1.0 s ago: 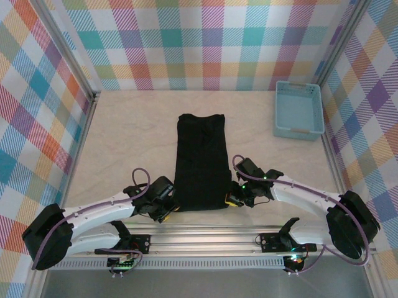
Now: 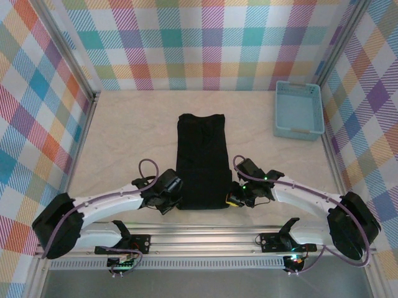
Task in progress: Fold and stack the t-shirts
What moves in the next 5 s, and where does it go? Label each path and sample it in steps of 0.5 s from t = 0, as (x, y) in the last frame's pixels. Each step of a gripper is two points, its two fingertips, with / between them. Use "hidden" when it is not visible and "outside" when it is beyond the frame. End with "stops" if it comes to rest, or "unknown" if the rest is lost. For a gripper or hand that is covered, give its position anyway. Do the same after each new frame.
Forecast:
black t-shirt: (202, 165) (202, 165) (202, 155) (200, 149) (201, 141) (201, 141) (201, 141) (175, 129) (136, 117) (120, 112) (119, 111)
robot's left gripper: (177, 202)/(177, 202) (174, 198)/(174, 198) (175, 159)/(175, 158) (180, 121)/(180, 121) (176, 118)/(183, 108) (189, 166)/(199, 156) (200, 165)/(206, 152) (189, 148)/(189, 147) (131, 131)/(131, 130) (125, 123)/(125, 122) (105, 125)/(114, 104)
robot's right gripper: (229, 202)/(229, 202) (229, 196)/(229, 196) (228, 160)/(228, 160) (226, 131)/(227, 132) (233, 123)/(237, 128) (224, 154)/(230, 159) (228, 156)/(234, 161) (233, 161)/(240, 167) (236, 161)/(242, 167) (237, 161)/(243, 166) (251, 147)/(270, 156)

